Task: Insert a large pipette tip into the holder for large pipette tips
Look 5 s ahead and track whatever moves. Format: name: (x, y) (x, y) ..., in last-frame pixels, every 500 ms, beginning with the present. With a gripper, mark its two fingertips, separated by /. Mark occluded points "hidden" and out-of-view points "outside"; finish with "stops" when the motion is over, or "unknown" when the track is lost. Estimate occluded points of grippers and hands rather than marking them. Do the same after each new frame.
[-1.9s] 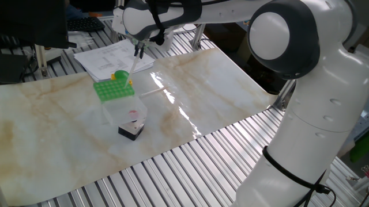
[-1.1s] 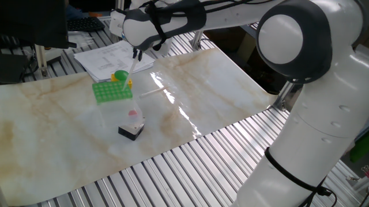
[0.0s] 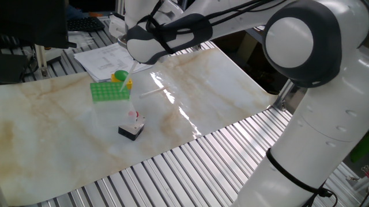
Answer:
clear large pipette tip: (129, 75) (129, 75) (130, 76) (130, 77) (130, 78) (129, 80) (129, 81) (129, 83) (129, 82) (129, 77) (130, 74)
green tip holder with clear lid: (112, 105) (112, 105) (111, 105) (110, 106) (109, 107) (109, 108) (109, 109) (111, 112) (111, 111) (110, 107) (110, 105)
gripper: (139, 61)/(137, 60) (140, 61)/(138, 60) (140, 62)/(139, 61) (141, 63)/(140, 62) (142, 63)/(140, 62) (142, 64)/(140, 63) (143, 66)/(141, 65) (143, 68)/(141, 67) (142, 67)/(140, 66) (141, 64)/(139, 63) (142, 58)/(140, 57)

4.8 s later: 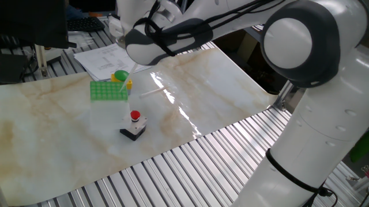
clear large pipette tip: (130, 75) (131, 73) (133, 70) (137, 69) (139, 68) (140, 68) (141, 68) (141, 68) (142, 67) (142, 66) (144, 65)
gripper: (142, 60)/(140, 59) (143, 56)/(141, 55) (143, 56)/(141, 56) (145, 56)/(143, 56) (148, 55)/(146, 54) stops

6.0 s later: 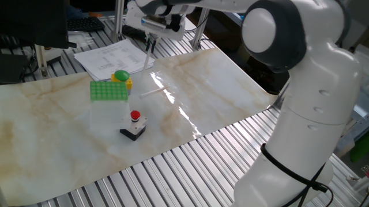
clear large pipette tip: (146, 62) (142, 57) (139, 52) (137, 49) (135, 50) (133, 51) (130, 53) (127, 55) (126, 58) (126, 61) (126, 64)
gripper: (152, 50)/(150, 50) (153, 43)/(151, 42) (149, 39)/(147, 39) (147, 37)/(145, 37) (146, 37)/(144, 36) (145, 37)/(143, 35) (142, 37)/(141, 36) (140, 38)/(138, 37) (140, 38)/(138, 37) (139, 40)/(138, 39) (139, 43)/(137, 41)

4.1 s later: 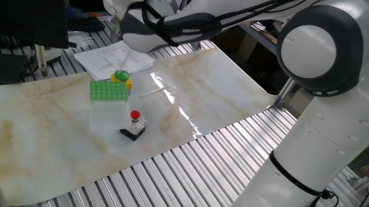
clear large pipette tip: (126, 59) (126, 62) (126, 64) (126, 65) (126, 68) (126, 70) (126, 71) (126, 72) (125, 75) (124, 78) (123, 80)
gripper: (140, 39)/(138, 37) (139, 41)/(138, 39) (139, 43)/(137, 42) (139, 46)/(137, 45) (138, 48)/(136, 47) (138, 51)/(136, 49) (137, 52)/(136, 51) (137, 54)/(135, 52) (137, 55)/(135, 54) (136, 58)/(134, 57) (135, 60)/(133, 58)

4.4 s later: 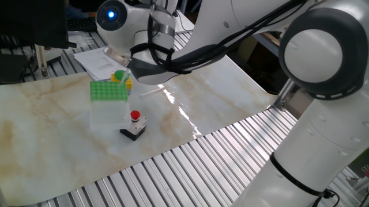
clear large pipette tip: (124, 78) (123, 80) (122, 81) (122, 83) (121, 84) (120, 85) (120, 87) (119, 89) (118, 91) stops
gripper: (136, 57)/(134, 56) (135, 60)/(133, 58) (135, 60)/(133, 59) (135, 61)/(133, 59) (135, 61)/(133, 59) (135, 61)/(133, 59) (143, 69)/(123, 56) (142, 69)/(120, 59) (144, 68)/(121, 61) stops

